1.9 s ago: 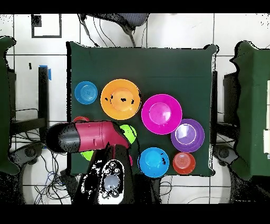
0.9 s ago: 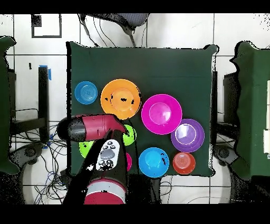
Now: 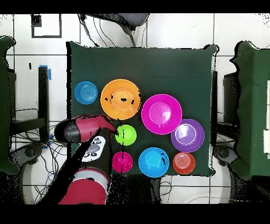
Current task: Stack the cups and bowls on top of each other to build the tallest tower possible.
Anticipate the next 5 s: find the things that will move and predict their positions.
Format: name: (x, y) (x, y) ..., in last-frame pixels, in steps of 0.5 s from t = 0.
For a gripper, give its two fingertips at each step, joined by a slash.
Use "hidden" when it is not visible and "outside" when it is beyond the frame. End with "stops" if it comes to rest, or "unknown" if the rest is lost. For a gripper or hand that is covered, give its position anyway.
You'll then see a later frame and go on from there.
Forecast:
gripper: (94, 117)/(102, 116) (97, 115)/(104, 115) (98, 115)/(105, 115) (96, 114)/(103, 114) (93, 112)/(101, 112) (92, 111)/(99, 111) (90, 108)/(98, 107) (87, 100)/(95, 99) (89, 94)/(98, 94) (97, 89)/(105, 89) (99, 89)/(108, 89)

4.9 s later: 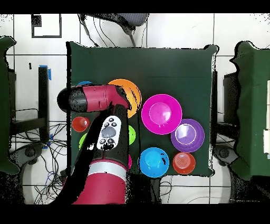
gripper: (99, 89)/(108, 89) (98, 87)/(107, 87) (97, 86)/(105, 87) (97, 87)/(105, 87) (97, 89)/(105, 89) (101, 90)/(101, 90) (101, 91)/(101, 91) (97, 93)/(105, 93) (99, 97)/(106, 96) (104, 97)/(105, 97) (104, 97)/(105, 97)

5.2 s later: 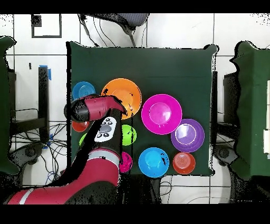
gripper: (104, 97)/(105, 97) (100, 98)/(108, 97) (100, 98)/(108, 97) (99, 96)/(107, 96) (99, 96)/(107, 96) (99, 96)/(107, 96) (97, 93)/(105, 92) (101, 93)/(101, 93) stops

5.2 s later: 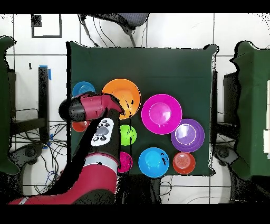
gripper: (98, 94)/(104, 94) (98, 96)/(106, 96) (100, 99)/(106, 99) (103, 97)/(104, 97) (100, 97)/(107, 97) (99, 98)/(106, 97) (99, 98)/(106, 98) (98, 98)/(106, 98) (97, 97)/(105, 97) (96, 95)/(104, 94) (100, 95)/(100, 95)

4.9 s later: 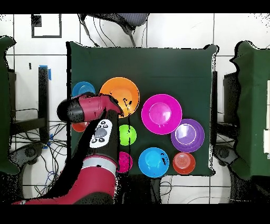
large orange bowl: (119, 97) (119, 97) (119, 97) (119, 97) (119, 97) (120, 97) (121, 97) (120, 97) (120, 95) (119, 93) (118, 90)
gripper: (100, 95)/(100, 95) (100, 95)/(100, 95) (100, 95)/(100, 95) (96, 96)/(104, 95) (96, 96)/(104, 95) (100, 96)/(100, 96) (100, 96)/(100, 96) (100, 96)/(100, 96) (99, 92)/(99, 92) (99, 88)/(99, 88) (99, 84)/(99, 84)

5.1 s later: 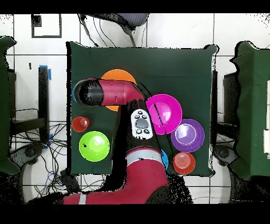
large orange bowl: (118, 90) (117, 87) (113, 82) (110, 77) (107, 74) (108, 72) (108, 72) (107, 72) (107, 74) (107, 76) (107, 77)
gripper: (99, 84)/(99, 84) (100, 79)/(100, 79) (97, 73)/(97, 73) (96, 71)/(96, 71) (103, 67)/(103, 67) (111, 62)/(111, 62) (105, 60)/(105, 60) (102, 60)/(102, 60) (100, 67)/(100, 67) (99, 73)/(99, 73) (100, 72)/(100, 72)

